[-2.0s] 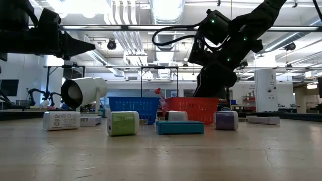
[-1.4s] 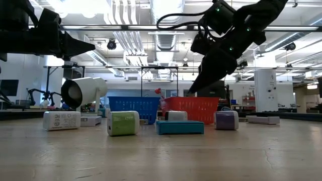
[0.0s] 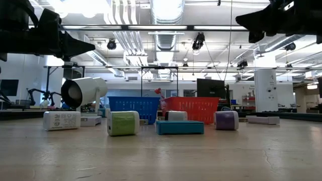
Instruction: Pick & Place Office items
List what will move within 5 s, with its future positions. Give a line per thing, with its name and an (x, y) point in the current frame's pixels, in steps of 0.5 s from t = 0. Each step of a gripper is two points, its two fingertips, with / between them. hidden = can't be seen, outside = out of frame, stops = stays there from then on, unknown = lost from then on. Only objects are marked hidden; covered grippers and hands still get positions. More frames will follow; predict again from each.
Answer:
robot's left gripper: (94, 48)/(94, 47) (94, 48)/(94, 47) (94, 51)/(94, 50) (97, 64)/(97, 64) (99, 70)/(99, 70) (95, 73)/(95, 73) (88, 67)/(88, 67) (89, 79)/(88, 75) (77, 95)/(71, 90) (86, 93)/(79, 92) (99, 95)/(91, 98)
robot's right gripper: (236, 20)/(236, 20) (237, 31)/(237, 31) (238, 19)/(238, 19) (236, 25)/(236, 25) (236, 29)/(236, 29) (236, 26)/(236, 26) (236, 26)/(236, 26) (236, 31)/(236, 31) (236, 32)/(236, 32) (236, 34)/(236, 34) (236, 34)/(236, 34)

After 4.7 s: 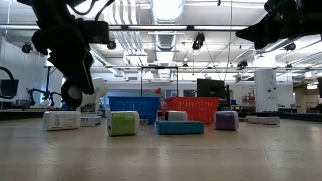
flat white power adapter: (90, 121) (90, 121) (89, 121) (89, 121) (91, 121) (96, 122) (98, 122) (98, 122) (96, 116) (89, 90) (89, 66)
robot's left gripper: (93, 93)/(87, 93) (96, 103)/(89, 108) (95, 112)/(85, 116) (101, 111)/(93, 111) (97, 120)/(95, 121) (95, 125)/(91, 130) (93, 100)/(86, 101) (106, 110)/(94, 116) (105, 125)/(91, 132) (101, 110)/(89, 111) (93, 41)/(82, 33)

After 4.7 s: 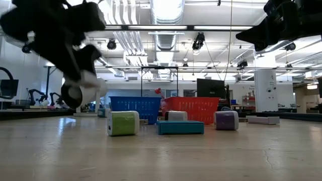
flat white power adapter: (86, 80) (91, 57) (96, 34) (114, 27) hidden hidden hidden hidden hidden hidden hidden
robot's left gripper: (95, 84)/(78, 79) (95, 28)/(91, 19) (92, 28)/(88, 18) (127, 42)/(129, 36) (142, 97)/(142, 99) (141, 102)/(141, 105) (141, 92)/(140, 95) (113, 23)/(108, 15) (94, 38)/(94, 37) (80, 38)/(79, 38) (81, 39)/(80, 38)

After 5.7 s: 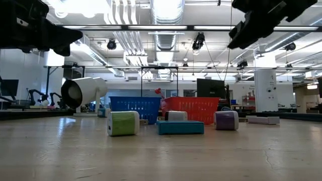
purple and white charger: (226, 120) (226, 120) (227, 117) (228, 114) (229, 112) hidden (254, 14) (245, 22) (215, 46) (196, 80) hidden
robot's right gripper: (232, 47)/(231, 48) (238, 82)/(232, 87) (232, 110)/(225, 111) (229, 128)/(221, 124) (224, 95)/(219, 95) outside (257, 6)/(252, 11) (245, 24)/(242, 27) (211, 43)/(210, 44) (193, 80)/(191, 80) (192, 103)/(190, 103)

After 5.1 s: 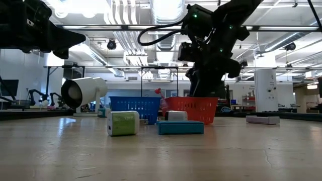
robot's left gripper: (84, 38)/(84, 37) (84, 38)/(84, 38) (84, 38)/(84, 38) (84, 39)/(84, 39) (86, 36)/(86, 36) (87, 37)/(87, 37) (87, 33)/(87, 33) (86, 20)/(86, 19) (87, 17)/(87, 17) (53, 29)/(52, 28) (3, 49)/outside
robot's right gripper: (193, 103)/(190, 103) (194, 72)/(188, 76) outside outside (269, 6)/(269, 6) (255, 31)/(255, 31) (253, 44)/(253, 44) (253, 44)/(253, 44) (253, 41)/(253, 41) (254, 31)/(254, 31) (254, 30)/(254, 30)

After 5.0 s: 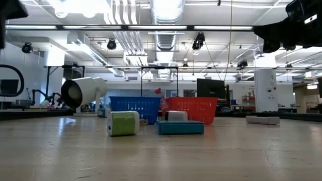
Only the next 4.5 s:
white charger with printed label: hidden hidden hidden hidden hidden (54, 20) (71, 30) (80, 40) (78, 43) (78, 43)
robot's left gripper: (3, 49)/outside outside outside outside outside (44, 28)/(32, 20) (86, 46)/(82, 40) (84, 41)/(80, 36) (84, 42)/(80, 37) (84, 44)/(80, 39)
robot's right gripper: (254, 30)/(254, 30) (253, 32)/(253, 32) (253, 33)/(253, 33) (253, 33)/(253, 33) (253, 33)/(253, 33) (253, 34)/(253, 34) (252, 37)/(252, 37) (252, 38)/(252, 38) stops

